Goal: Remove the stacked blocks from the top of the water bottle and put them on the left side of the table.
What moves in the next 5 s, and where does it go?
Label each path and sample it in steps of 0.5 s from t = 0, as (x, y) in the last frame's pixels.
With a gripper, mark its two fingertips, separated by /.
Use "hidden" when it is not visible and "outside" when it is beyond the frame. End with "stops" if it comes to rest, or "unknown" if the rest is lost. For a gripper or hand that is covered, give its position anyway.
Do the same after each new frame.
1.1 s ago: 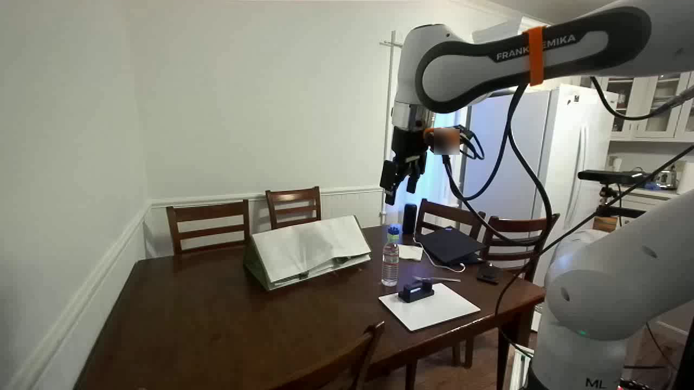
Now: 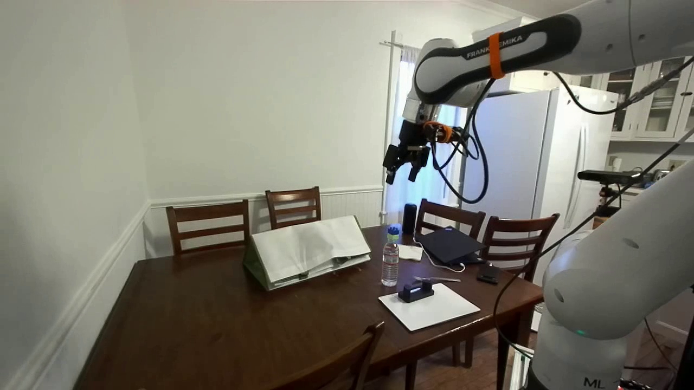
gripper: (411, 181)/(390, 183) (406, 194)/(386, 194) (408, 205)/(389, 204) (407, 206)/(387, 205) (404, 218)/(384, 217) (409, 220)/(390, 219) (403, 225)/(385, 225) (400, 231)/(383, 231) (396, 235)/(387, 235) (400, 231)/(393, 231) (393, 221)/(386, 221)

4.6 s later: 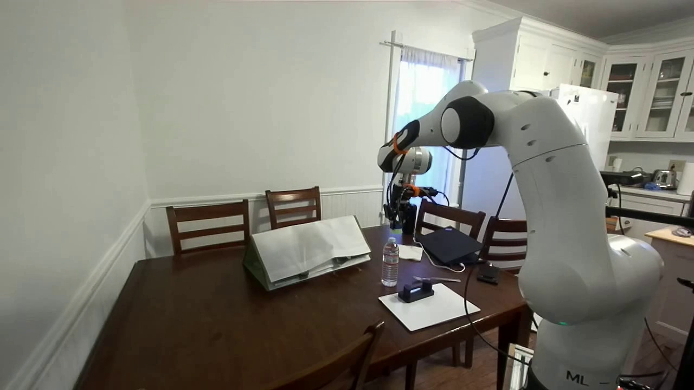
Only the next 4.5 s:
stacked blue and green blocks: (396, 223) (381, 226) (360, 245) (337, 271) (335, 269) (334, 269) (333, 272) (330, 279) stops
gripper: (400, 228)/(393, 229) (389, 222)/(382, 223) (361, 247)/(354, 249) (341, 271)/(333, 273) (336, 267)/(327, 268) (338, 270)/(330, 271) (337, 273)/(328, 274) (334, 280)/(326, 280) (334, 282)/(325, 283) (345, 274)/(326, 278)

